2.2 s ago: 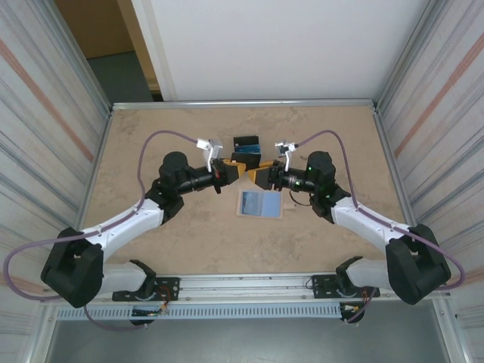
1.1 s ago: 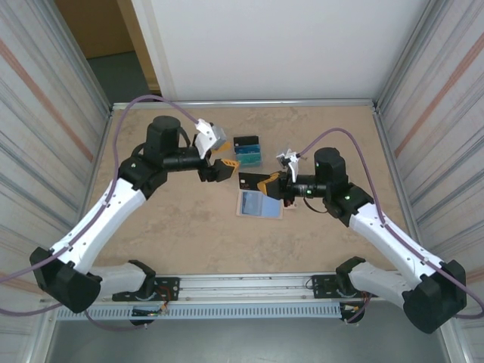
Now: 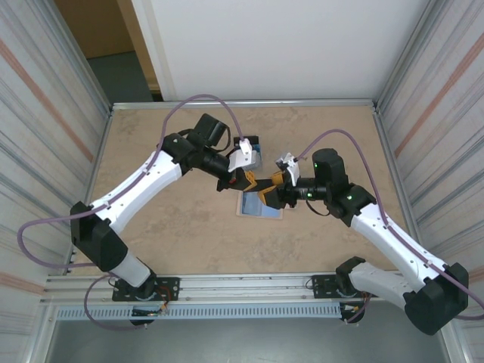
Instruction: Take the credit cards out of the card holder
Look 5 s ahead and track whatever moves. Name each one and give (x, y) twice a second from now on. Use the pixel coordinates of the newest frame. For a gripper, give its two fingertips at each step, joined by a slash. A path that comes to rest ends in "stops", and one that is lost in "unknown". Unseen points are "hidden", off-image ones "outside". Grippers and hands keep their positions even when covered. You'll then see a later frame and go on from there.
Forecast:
black credit card: (259, 185) (255, 170) (251, 156) (247, 141) stops
robot's left gripper: (255, 185)/(255, 185) (248, 148)/(248, 148) (248, 137)/(248, 137) (246, 137)/(247, 137) (247, 136)/(247, 136) (246, 134)/(247, 137) (237, 125)/(245, 144) (201, 137)/(223, 152) (174, 147)/(202, 151) stops
robot's right gripper: (259, 192)/(265, 182) (270, 176)/(290, 165) (278, 169)/(302, 163) (281, 169)/(306, 165) (283, 170)/(307, 166) (283, 170)/(308, 166) (278, 178)/(300, 176) (258, 190)/(274, 188) (244, 202)/(255, 199) stops

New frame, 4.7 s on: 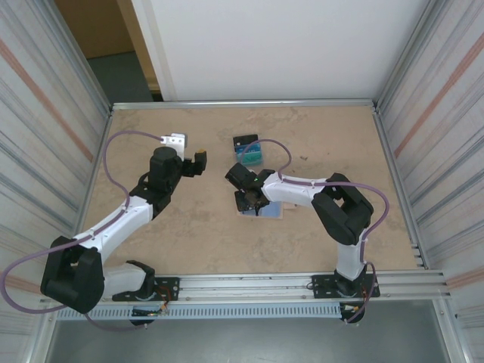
blue credit card: (250, 203) (250, 203) (247, 209) (244, 211) stops
pink card holder with blue sleeves: (260, 204) (261, 204) (256, 208) (254, 210) stops
robot's left gripper: (172, 148)/(200, 151) (172, 148)/(200, 151) (170, 147)/(198, 149) (168, 148)/(196, 150) (174, 150)/(202, 154) (188, 161)/(215, 170) (204, 181)/(228, 193) (208, 190)/(231, 203) (208, 195)/(230, 208) stops
robot's right gripper: (243, 202)/(253, 200) (245, 202)/(253, 201) (244, 206)/(248, 206) (241, 213)/(243, 212) (247, 205)/(249, 205) (258, 204)/(262, 204) (275, 205)/(279, 206) (262, 199)/(266, 200) (250, 204)/(254, 205) (247, 205)/(249, 206) (246, 205)/(248, 206)

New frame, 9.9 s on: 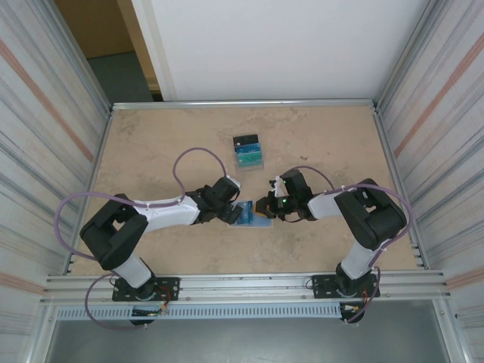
blue credit card: (245, 213) (246, 213) (246, 213) (247, 213) (247, 213) (250, 211) (259, 207) (262, 201) (259, 196) (256, 192) (254, 190)
robot's left gripper: (213, 195)/(235, 209) (214, 195)/(236, 209) (218, 193)/(240, 207) (218, 195)/(239, 210) (219, 194)/(241, 209) (219, 194)/(241, 209) (215, 194)/(237, 208) (217, 172)/(240, 186) (236, 169)/(247, 189) (251, 186)/(252, 198) (258, 198)/(258, 198)
robot's right gripper: (253, 209)/(253, 209) (253, 208)/(254, 208) (253, 209)/(254, 209) (257, 209)/(257, 209) (251, 207)/(253, 208) (250, 208)/(251, 208) (263, 206)/(263, 206) (270, 194)/(270, 194) (264, 190)/(264, 190) (260, 195)/(260, 195) (259, 198)/(267, 188)

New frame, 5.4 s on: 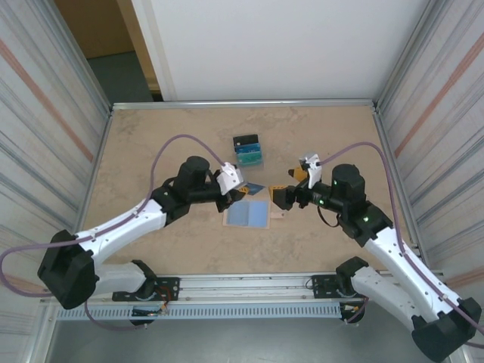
blue credit card: (252, 188) (242, 171) (241, 162) (242, 163) (241, 168) (241, 183) (248, 190) (248, 181) (247, 167) (248, 150) (248, 146)
robot's left gripper: (248, 189)/(248, 189) (238, 171)/(238, 171) (239, 165)/(239, 165) (239, 165)/(239, 165) (233, 161)/(241, 171) (234, 154)/(240, 172) (244, 182)/(244, 195) (248, 189)/(248, 189) (243, 170)/(243, 170) (245, 145)/(245, 145) (249, 142)/(249, 142)
robot's right gripper: (271, 185)/(289, 170) (275, 170)/(296, 168) (258, 164)/(267, 162) (246, 159)/(247, 158) (244, 162)/(244, 162) (241, 178)/(241, 178) (252, 186)/(252, 186) (255, 187)/(256, 186) (262, 183)/(278, 167) (278, 173)/(303, 164) (288, 169)/(314, 164)

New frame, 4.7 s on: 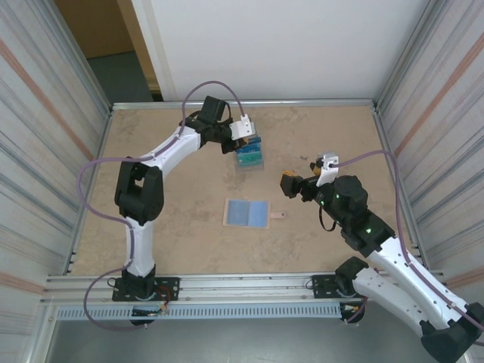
robot's left gripper: (248, 140)/(248, 140) (247, 145)/(247, 145) (247, 144)/(247, 144) (246, 141)/(247, 146) (228, 124)/(239, 140) (179, 148)/(205, 155) (161, 155)/(188, 154) (161, 155)/(188, 154) (162, 155)/(189, 154) (162, 154)/(189, 153) (159, 150)/(186, 149)
robot's right gripper: (285, 169)/(311, 163) (288, 170)/(314, 165) (288, 170)/(314, 166) (286, 172)/(312, 168) (271, 178)/(296, 174) (243, 192)/(262, 188) (226, 205)/(240, 201) (227, 212)/(240, 208) (228, 214)/(239, 210) (232, 214)/(239, 212) (240, 211)/(243, 210)

